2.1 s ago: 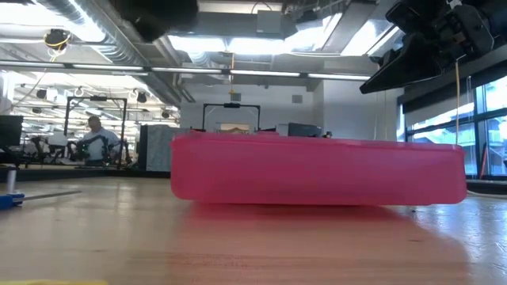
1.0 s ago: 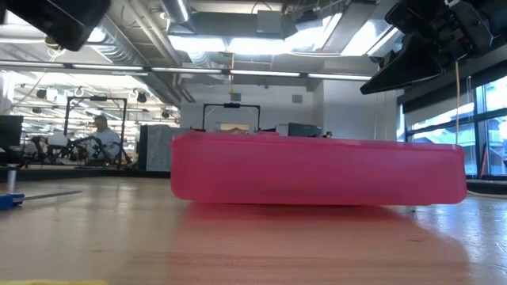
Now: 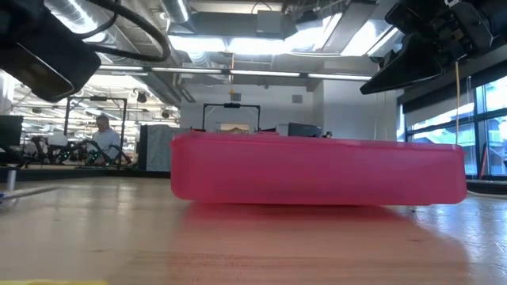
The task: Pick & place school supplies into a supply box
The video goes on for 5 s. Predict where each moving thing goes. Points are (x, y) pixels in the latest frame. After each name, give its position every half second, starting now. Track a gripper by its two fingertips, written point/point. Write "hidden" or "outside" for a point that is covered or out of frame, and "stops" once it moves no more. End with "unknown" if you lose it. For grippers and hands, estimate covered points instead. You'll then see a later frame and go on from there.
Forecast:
blue-handled scissors: (2, 197) (2, 197) (5, 199) (12, 199) (15, 170) (60, 100) (142, 125) (224, 150) (276, 169) (281, 180) (288, 189)
robot's left gripper: outside outside outside outside outside (34, 90)/(33, 89) (213, 122)/(213, 121) (245, 138)/(245, 137) (229, 165)/(229, 164) (227, 180)/(227, 180) (230, 181)/(230, 179)
robot's right gripper: (368, 86)/(362, 90) (367, 86)/(362, 90) (367, 86)/(362, 89) (367, 86)/(362, 89) (367, 86)/(362, 89) (367, 86)/(361, 89) (367, 85)/(361, 88) (376, 99)/(370, 102) (381, 105)/(374, 108) stops

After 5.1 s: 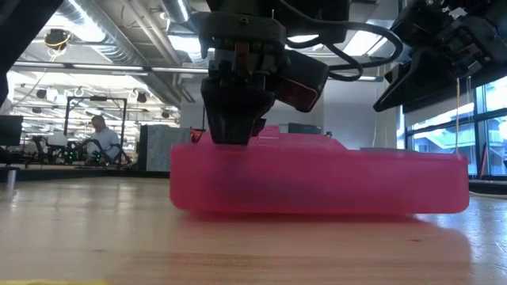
blue-handled scissors: (289, 191) (293, 197) stops
robot's left gripper: (230, 181)/(230, 179) (234, 173)/(234, 166) (234, 125)/(230, 112) (247, 56)/(245, 42) (220, 65)/(217, 55) (212, 75)/(209, 67) stops
robot's right gripper: (382, 105)/(375, 108) (382, 105)/(375, 107) (381, 109)/(375, 111) (374, 96)/(369, 96) (366, 102)/(366, 106) (374, 130)/(377, 132) (367, 162)/(370, 162) (363, 164)/(367, 164) (359, 162)/(364, 163) (359, 163)/(365, 163) (363, 171)/(367, 171)

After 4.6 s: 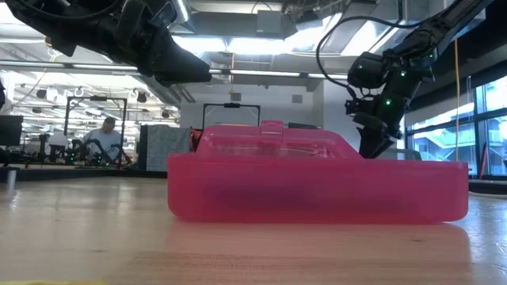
robot's right gripper: (358, 162)/(363, 162) (364, 177)/(366, 177) (363, 183)/(364, 181) (369, 193)/(371, 192) (372, 194)/(372, 194) (378, 194)/(378, 194) (397, 184)/(398, 184) (395, 182)/(395, 182) (386, 176)/(386, 176) (385, 176)/(389, 173) (397, 191)/(402, 187)

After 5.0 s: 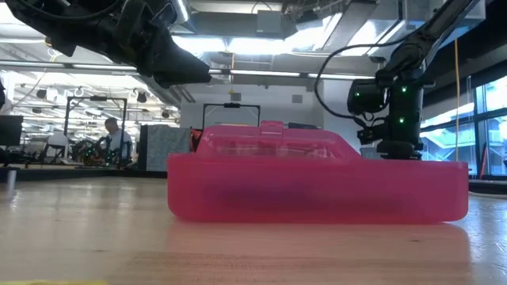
robot's right gripper: (397, 191)/(402, 187) (405, 194)/(408, 193) (411, 197)/(412, 195) (412, 197)/(413, 195) (411, 196)/(411, 196) (413, 196)/(413, 195) (420, 196)/(420, 196) (420, 190)/(420, 190) (418, 189)/(418, 189) (425, 189)/(425, 189) (436, 190)/(436, 189)

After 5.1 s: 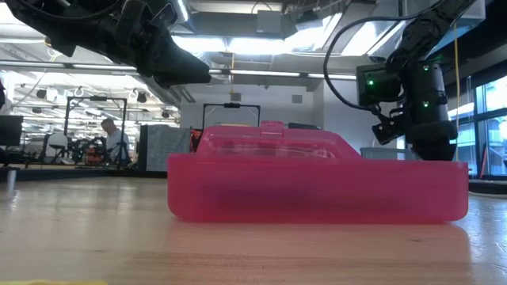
gray-green pencil: hidden hidden hidden hidden hidden hidden (382, 152) (360, 112) (322, 78) (320, 116) hidden
robot's right gripper: (438, 190)/(437, 189) (443, 199)/(442, 197) (440, 200)/(439, 198) (440, 200)/(439, 200) (439, 199)/(439, 199) (429, 192)/(429, 192) (427, 178)/(427, 178) (400, 127)/(401, 127) (373, 90)/(373, 90) (414, 145)/(413, 145) (427, 164)/(426, 165)

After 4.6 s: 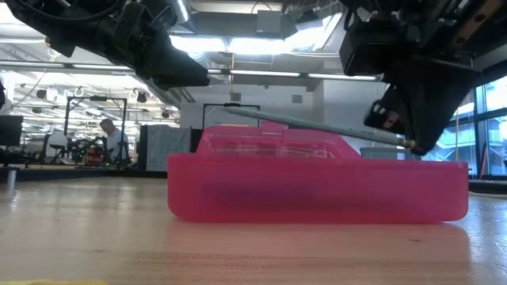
flat yellow plastic tool: (44, 283) (44, 283) (44, 283) (44, 283) (44, 283) (44, 283) (44, 283) (42, 283) (40, 283) (33, 280) (67, 234)
robot's left gripper: (210, 82)/(208, 75) (209, 82)/(207, 75) (214, 70)/(212, 62) (220, 39)/(214, 25) (215, 15)/(208, 1) (227, 6)/outside (63, 55)/outside outside outside outside (4, 251)/outside
robot's right gripper: (423, 147)/(422, 148) (427, 163)/(425, 165) (426, 140)/(415, 151) (412, 84)/(403, 91) (399, 79)/(392, 85) (389, 113)/(384, 116) (385, 117)/(382, 121) (380, 110)/(376, 114) stops

